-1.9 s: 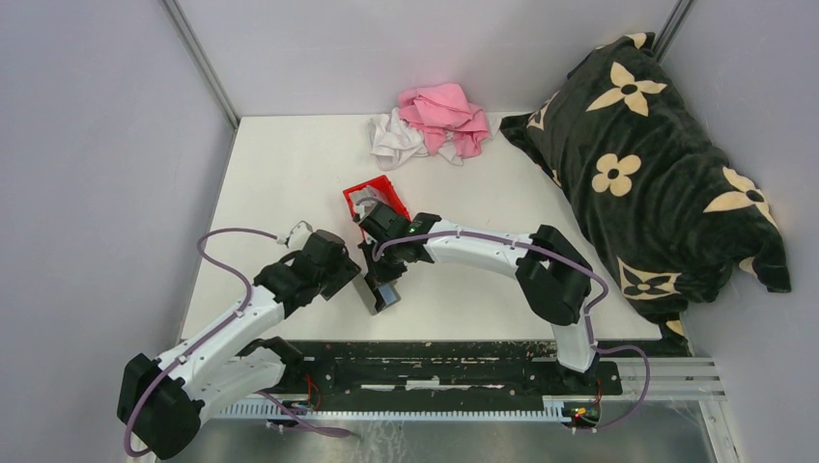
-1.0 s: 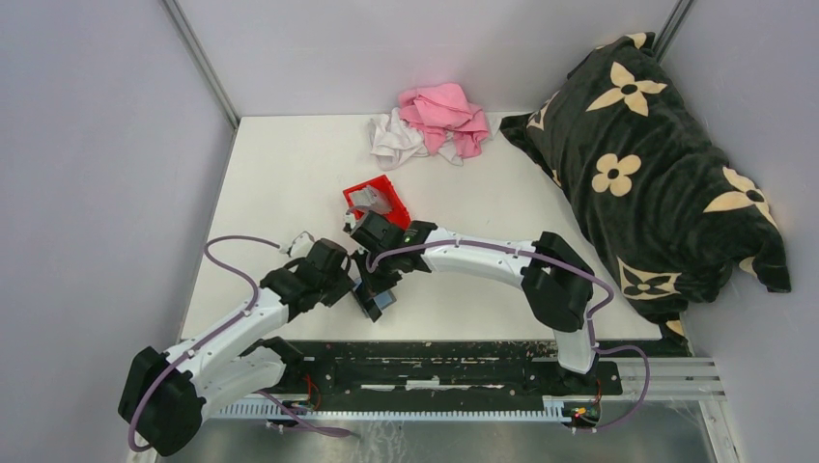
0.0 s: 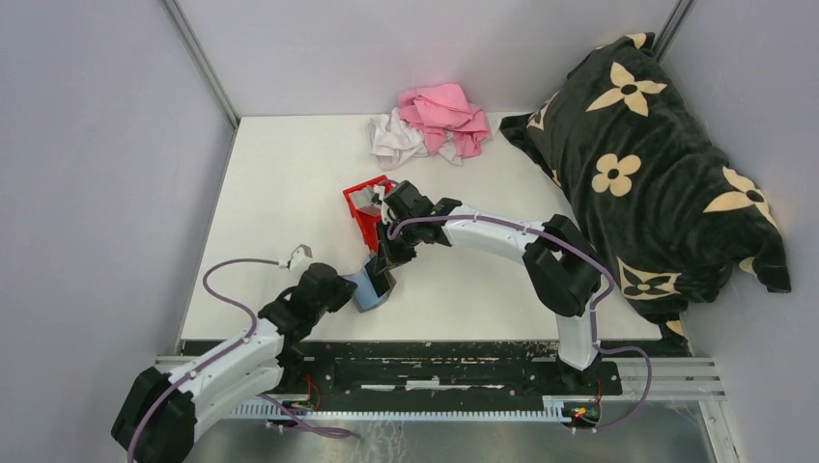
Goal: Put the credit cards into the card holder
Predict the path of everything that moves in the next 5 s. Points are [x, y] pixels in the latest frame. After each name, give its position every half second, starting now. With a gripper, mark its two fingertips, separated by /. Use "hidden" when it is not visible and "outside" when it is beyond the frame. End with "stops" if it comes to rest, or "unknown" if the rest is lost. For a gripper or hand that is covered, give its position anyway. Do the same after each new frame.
grey and blue card holder: [369, 287] [389, 277] [396, 275] stops
black credit card: [377, 278] [393, 270] [402, 265] stops
robot's left gripper: [353, 285]/[353, 285] [373, 270]/[373, 270] [377, 269]/[377, 269] stops
robot's right gripper: [376, 272]/[376, 272] [392, 264]/[392, 264] [400, 256]/[400, 256] [403, 261]/[403, 261] stops

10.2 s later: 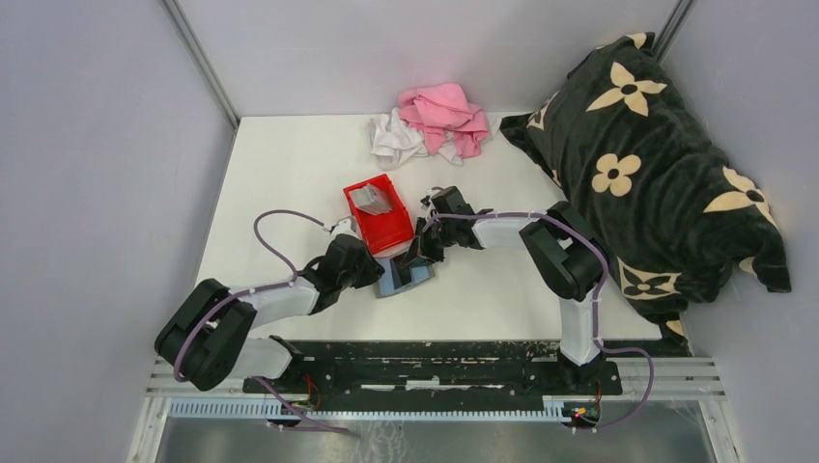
grey and blue card holder: [404, 274] [403, 275] [399, 275] [402, 275] [404, 274] [409, 272] [412, 271] [418, 270] [420, 268] [421, 267] [425, 264]
robot's left gripper: [378, 271]/[382, 270] [368, 278]/[379, 273] [359, 285]/[361, 284] [367, 278]/[369, 277] [369, 276]/[370, 276] [369, 279]/[369, 279] [377, 279]/[377, 279] [386, 276]/[386, 276] stops
robot's right gripper: [403, 265]/[403, 265] [401, 266]/[401, 266] [397, 266]/[397, 266] [395, 269]/[395, 269] [388, 270]/[403, 270] [390, 270]/[411, 267] [391, 274]/[411, 267] [397, 274]/[418, 266] [399, 275]/[419, 267] [399, 275]/[420, 266] [404, 269]/[425, 260]

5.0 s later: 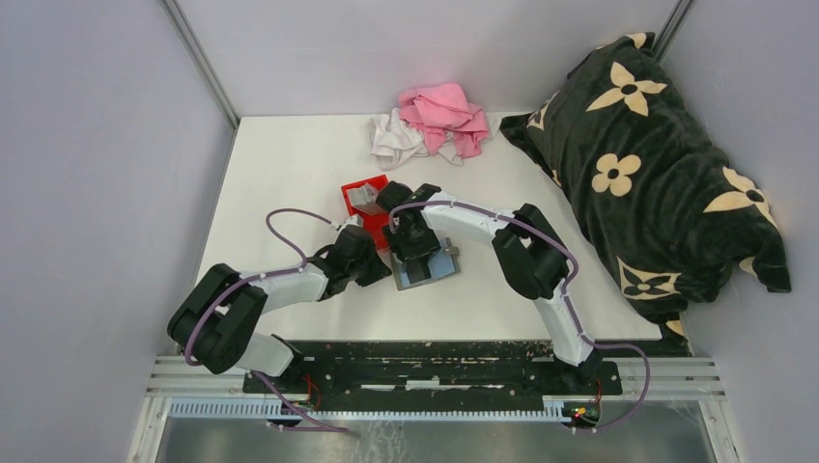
robot's left gripper: [389, 272]/[389, 272] [391, 270]/[391, 270] [394, 269]/[394, 269] [394, 268]/[394, 268] [395, 267]/[395, 267] [396, 266]/[396, 266] [384, 270]/[387, 269] [357, 269]/[369, 264] [321, 243]/[349, 225] [303, 250]/[325, 228] [302, 257]/[325, 235]
robot's right gripper: [405, 268]/[426, 260] [406, 264]/[424, 259] [404, 266]/[425, 259] [403, 258]/[422, 253] [403, 257]/[419, 253] [404, 265]/[421, 261] [404, 260]/[423, 256] [400, 232]/[418, 223] [363, 177]/[392, 161] [353, 170]/[380, 156] [356, 187]/[382, 173]

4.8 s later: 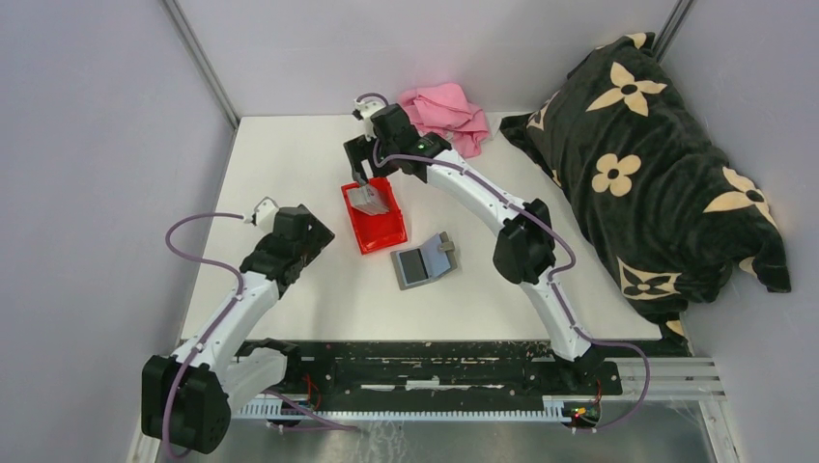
silver card with black stripe: [367, 200] [367, 200] [367, 200] [367, 201] [364, 205] [360, 211] [358, 212] [360, 211] [375, 208] [396, 212] [410, 252]
stack of grey cards: [367, 200] [367, 200] [367, 200] [367, 201] [364, 205] [359, 212] stops
robot's left gripper: [301, 255]/[324, 232] [304, 260]/[326, 238] [307, 259]/[329, 238] [313, 253]/[335, 232] [319, 253]/[340, 233] [321, 252]/[342, 233] [321, 252]/[342, 233] [321, 253]/[342, 233] [314, 245]/[335, 223] [311, 243]/[333, 221] [361, 245]/[380, 237]
robot's right gripper: [355, 177]/[381, 163] [357, 192]/[382, 179] [353, 199]/[377, 189] [353, 202]/[375, 194] [354, 204]/[371, 198] [351, 208]/[363, 204] [349, 208]/[358, 205] [362, 205]/[363, 205] [372, 191]/[372, 191] [401, 201]/[401, 201] [428, 248]/[428, 248]

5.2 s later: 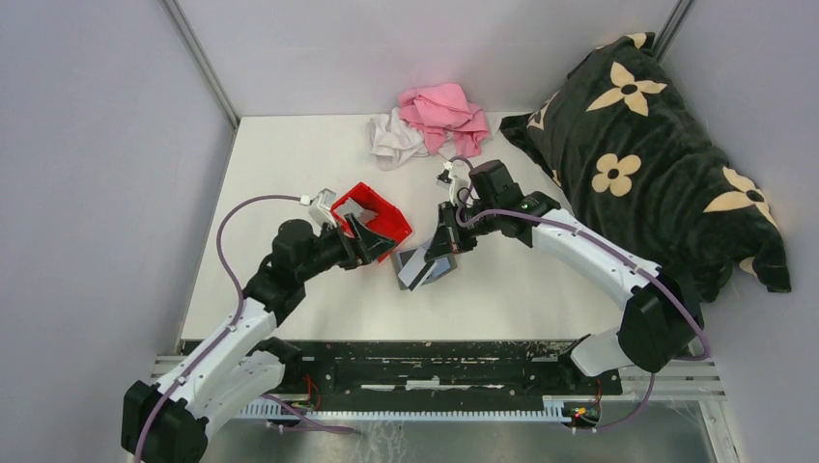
robot's left gripper: [378, 247]/[395, 242] [394, 256]/[406, 255] [403, 263]/[409, 263] [406, 266]/[406, 266] [409, 269]/[409, 269] [408, 269]/[408, 269] [413, 258]/[413, 258] [417, 254]/[417, 254] [423, 251]/[423, 251] [422, 256]/[422, 256] [418, 257]/[418, 257]
robot's right gripper: [425, 257]/[425, 257] [422, 255]/[422, 255] [417, 257]/[417, 257] [416, 255]/[416, 255] [412, 248]/[417, 250] [428, 248]/[431, 249] [437, 250]/[437, 250] [452, 257]/[452, 257] stops

